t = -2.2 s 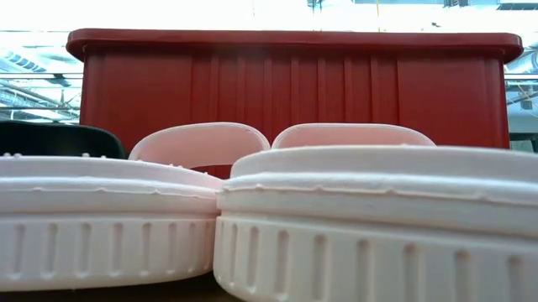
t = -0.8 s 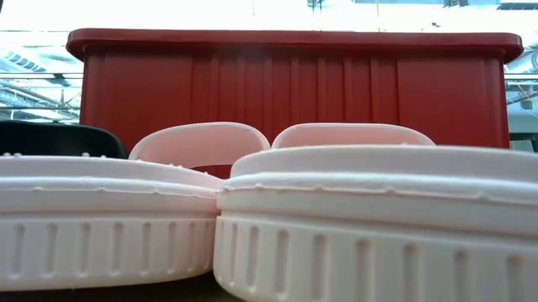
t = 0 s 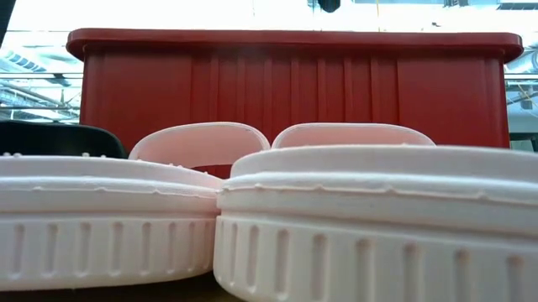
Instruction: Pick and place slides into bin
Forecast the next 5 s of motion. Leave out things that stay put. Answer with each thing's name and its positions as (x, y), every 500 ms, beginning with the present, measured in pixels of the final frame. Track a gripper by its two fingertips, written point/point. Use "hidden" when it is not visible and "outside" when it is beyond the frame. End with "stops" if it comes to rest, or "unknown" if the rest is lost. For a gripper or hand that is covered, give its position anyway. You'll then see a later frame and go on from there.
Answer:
black robot gripper: (325, 8)/(332, 10) outside outside (337, 6)/(344, 8) (338, 8)/(344, 9) (336, 13)/(343, 14) (344, 22)/(351, 23) outside outside outside outside

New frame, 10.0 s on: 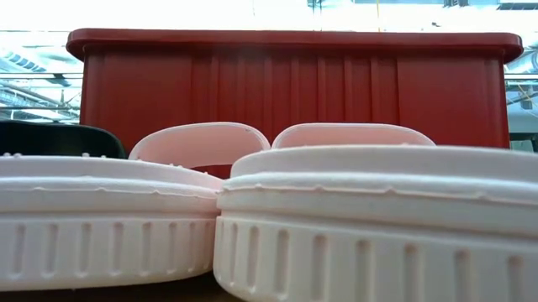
black robot gripper: outside outside outside outside outside outside outside outside outside (279, 52)/(293, 57) (338, 65)/(353, 70)

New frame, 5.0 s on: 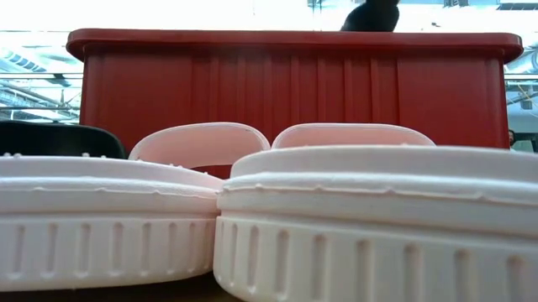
red plastic bin: (294, 116) (295, 116) (296, 116) (303, 115) (312, 115) (316, 115) stops
black robot gripper: (338, 65)/(353, 70) (355, 89)/(371, 94) (372, 112)/(388, 117) (388, 116)/(405, 120) (405, 126)/(423, 129) (411, 125)/(430, 128) (410, 117)/(429, 122) (408, 126)/(427, 131) (394, 111)/(412, 116) (355, 48)/(368, 57) outside

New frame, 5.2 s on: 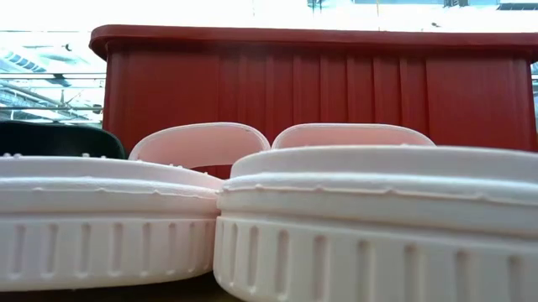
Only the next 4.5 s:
pink slide sandal: (378, 216) (378, 216) (378, 216) (378, 216) (378, 216) (378, 216) (384, 216) (395, 214) (403, 209) (419, 169)
black robot gripper: outside outside outside outside outside outside (349, 93)/(385, 91) (338, 126)/(359, 141) (345, 151)/(360, 166) (353, 160)/(368, 170)

